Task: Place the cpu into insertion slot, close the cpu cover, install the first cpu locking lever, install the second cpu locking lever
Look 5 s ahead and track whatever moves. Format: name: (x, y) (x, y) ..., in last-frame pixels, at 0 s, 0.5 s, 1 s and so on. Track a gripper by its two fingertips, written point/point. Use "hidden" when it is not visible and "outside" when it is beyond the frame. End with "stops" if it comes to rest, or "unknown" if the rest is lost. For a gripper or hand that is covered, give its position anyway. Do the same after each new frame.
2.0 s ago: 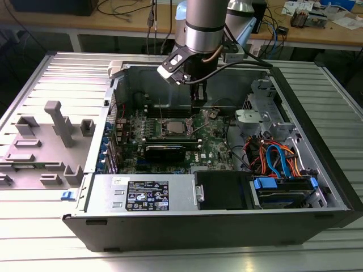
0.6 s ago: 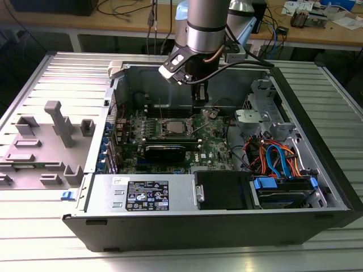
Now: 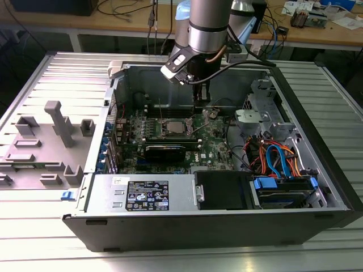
gripper: (197, 112)/(197, 112) (197, 112)/(197, 112) (198, 112)/(198, 112) (200, 112)/(200, 112) (202, 113)/(202, 113) (208, 113)/(208, 113) (213, 114)/(213, 114) (215, 115)/(215, 115) (215, 117)/(215, 117) (214, 118)/(214, 118) (212, 118)/(212, 117)

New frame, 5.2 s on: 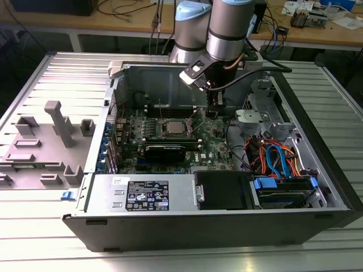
metal cpu cover: (196, 120) (191, 122) (186, 124) (180, 126) (176, 127) stops
gripper: (211, 116)/(211, 116) (207, 115)/(207, 115) (201, 115)/(201, 115) (193, 115)/(193, 115) (191, 115)/(191, 115) (188, 115)/(188, 115) (181, 115)/(181, 115) (178, 115)/(178, 115) stops

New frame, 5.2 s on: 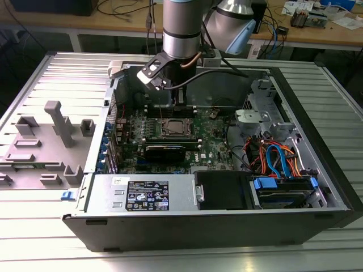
gripper: (176, 115)/(176, 115) (177, 112)/(177, 112) (177, 106)/(177, 106) stops

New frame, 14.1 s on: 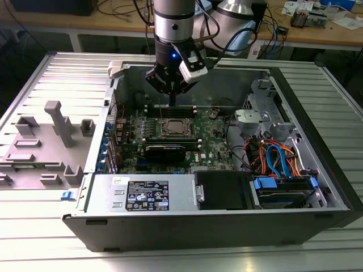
gripper: (172, 104)/(172, 104) (170, 104)/(170, 104) (170, 104)/(170, 104) (170, 104)/(170, 104) (170, 104)/(170, 104) (170, 104)/(170, 104) (169, 104)/(169, 104) (162, 104)/(162, 104) (159, 105)/(159, 105) (156, 105)/(155, 105) (156, 105)/(155, 105)

